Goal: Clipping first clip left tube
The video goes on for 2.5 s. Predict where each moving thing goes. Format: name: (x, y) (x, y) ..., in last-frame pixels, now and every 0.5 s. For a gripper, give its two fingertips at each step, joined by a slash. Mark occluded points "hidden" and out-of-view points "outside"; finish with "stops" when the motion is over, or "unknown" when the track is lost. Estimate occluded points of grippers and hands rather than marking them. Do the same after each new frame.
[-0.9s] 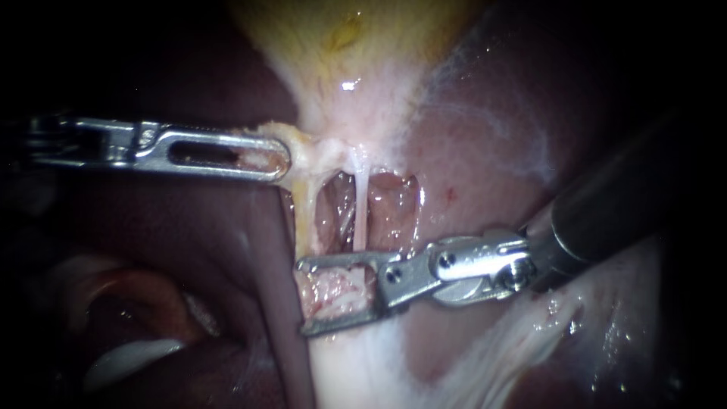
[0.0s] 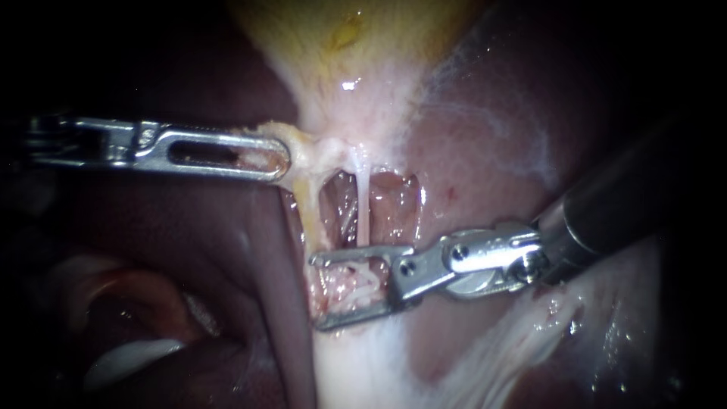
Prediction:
white surgical clip: (351, 285) (357, 277) (369, 258) (353, 272) (336, 287) (326, 295)
right gripper: (311, 259)/(316, 326) (317, 251)/(320, 317) (333, 235)/(335, 299) (312, 249)/(315, 313) (291, 263)/(295, 328) (278, 272)/(283, 336)

